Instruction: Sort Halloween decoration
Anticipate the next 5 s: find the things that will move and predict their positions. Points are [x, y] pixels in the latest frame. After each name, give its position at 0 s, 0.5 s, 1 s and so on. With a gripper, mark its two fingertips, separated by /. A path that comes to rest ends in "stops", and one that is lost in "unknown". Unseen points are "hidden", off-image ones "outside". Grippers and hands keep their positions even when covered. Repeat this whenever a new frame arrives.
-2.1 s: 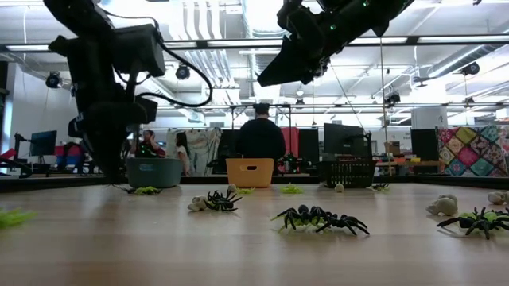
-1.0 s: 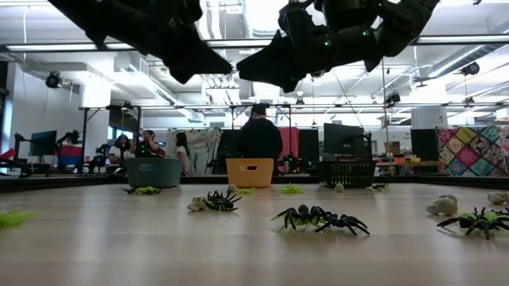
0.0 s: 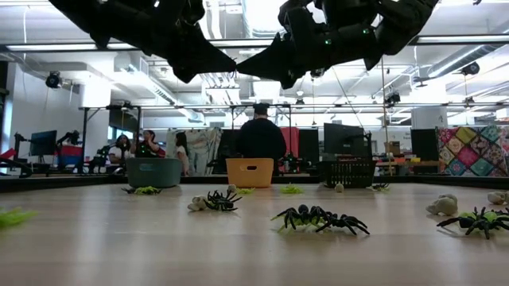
black toy spider: [233, 69] [244, 88] [248, 119] [247, 149] hidden hidden hidden hidden hidden hidden hidden
robot's left gripper: [234, 68]/[234, 67] [228, 88]/[228, 84] [213, 114]/[214, 113] [207, 121]/[208, 120] [197, 131]/[198, 129] [163, 149]/[162, 146] [80, 156]/[74, 148] outside outside outside outside
robot's right gripper: [238, 70]/[238, 71] [243, 84]/[244, 84] [260, 127]/[260, 127] [249, 153]/[249, 153] [245, 156]/[249, 155] [250, 127]/[253, 129] [267, 103]/[268, 108] [263, 96]/[263, 102] [256, 92]/[257, 97] stops

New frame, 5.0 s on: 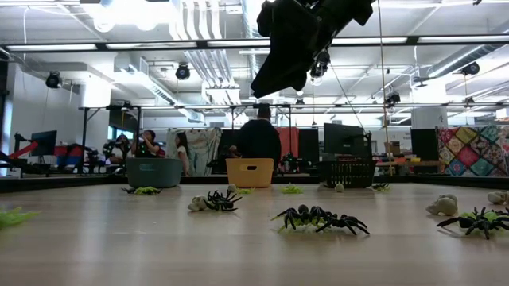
green toy spider: hidden hidden hidden hidden hidden hidden hidden hidden [78, 101] [113, 83] [142, 71]
robot's left gripper: outside outside outside outside outside outside outside outside [25, 136]/[25, 136] [122, 86]/[122, 86] [142, 78]/[142, 78]
robot's right gripper: [254, 90]/[256, 96] [254, 91]/[256, 97] [256, 96]/[258, 101] [259, 107]/[260, 112] [258, 112]/[260, 117] [258, 111]/[259, 117] [257, 111]/[259, 116] [257, 111]/[259, 116] [242, 96]/[243, 102] [184, 63]/[188, 70] [150, 59]/[156, 68]

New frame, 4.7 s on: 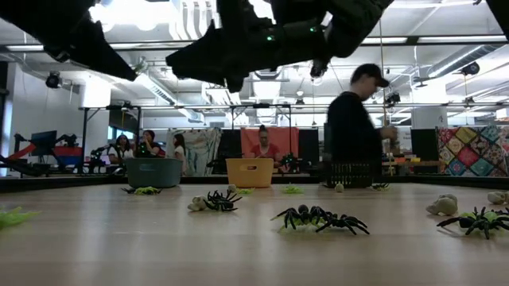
green toy spider: [136, 71] [146, 71] [149, 71] [149, 71] [164, 76] [304, 117] [339, 153] hidden hidden hidden hidden
robot's left gripper: [136, 77]/[136, 77] [145, 79]/[145, 79] [146, 79]/[146, 79] [145, 79]/[147, 79] [139, 87]/[142, 87] [138, 90]/[140, 91] [143, 93]/[144, 93] [155, 98]/[156, 98] [183, 95]/[181, 95] [214, 87]/[213, 86] [231, 117]/[229, 118]
robot's right gripper: [167, 62]/[172, 70] [146, 57]/[152, 66] [150, 63]/[151, 64] [152, 64]/[152, 64] [167, 76]/[167, 76] [307, 121]/[307, 121] [339, 153]/[339, 153] [333, 152]/[339, 150] [319, 117]/[324, 117] [320, 84]/[323, 88] [311, 91]/[313, 94]

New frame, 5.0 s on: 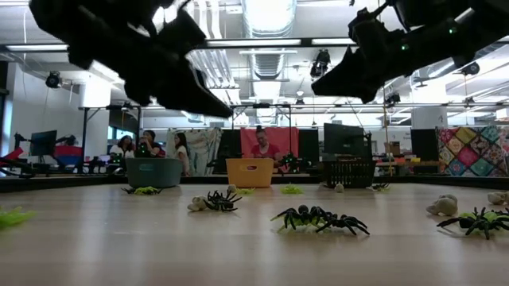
green toy spider: [243, 191] [243, 191] [243, 191] [243, 191] [245, 187] [249, 176] [254, 166] [260, 147] [265, 141] [266, 141] [274, 141]
robot's left gripper: [231, 117]/[229, 118] [239, 162]/[238, 165] [246, 174]/[246, 179] [244, 187]/[243, 194] [242, 190]/[242, 193] [241, 192]/[241, 192] [246, 176]/[246, 176] [258, 140]/[258, 140] [260, 136]/[260, 136] stops
robot's right gripper: [311, 91]/[313, 94] [307, 101]/[309, 104] [307, 102]/[309, 105] [307, 102]/[309, 105] [308, 103]/[309, 106] [308, 104]/[310, 107] [308, 104]/[310, 107] [300, 112]/[301, 114] [277, 141]/[277, 137] [265, 145]/[265, 141] [269, 144]/[269, 144]

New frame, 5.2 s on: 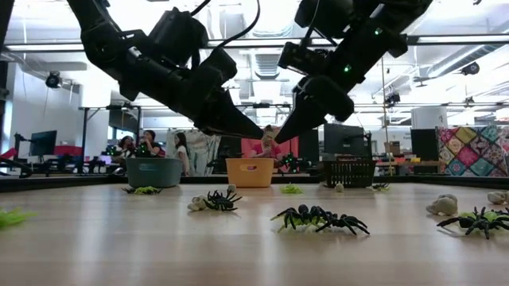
green toy spider: [277, 141] [333, 142] hidden hidden hidden hidden hidden hidden hidden hidden hidden
robot's left gripper: [260, 137]/[260, 136] [257, 137]/[259, 135] [256, 138]/[258, 136] [256, 138]/[258, 136] [244, 153]/[248, 151] [228, 167]/[230, 172] [228, 179]/[228, 186] [231, 183]/[231, 191] [231, 185]/[231, 189] [232, 187]/[232, 188] [235, 185]/[235, 185]
robot's right gripper: [278, 141]/[278, 141] [335, 143]/[335, 143] [342, 159]/[346, 159] [331, 140]/[339, 142] [299, 93]/[300, 96] [302, 90]/[302, 95] [300, 88]/[301, 93] [301, 89]/[301, 95] stops

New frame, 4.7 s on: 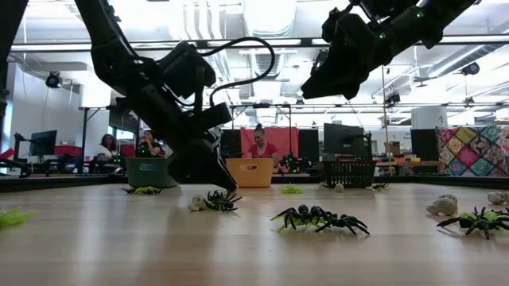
small white toy skull: [234, 188] [242, 188] [250, 188] [256, 188] hidden hidden hidden [235, 132] [182, 137] hidden hidden
robot's left gripper: [233, 186]/[233, 188] [235, 184]/[235, 184] [233, 152]/[233, 152] [249, 150]/[249, 150] [259, 170]/[260, 174] [258, 188]/[259, 192] [258, 190]/[258, 190] [232, 132]/[232, 132] [172, 148]/[172, 148] [162, 166]/[163, 166] [158, 167]/[163, 169]

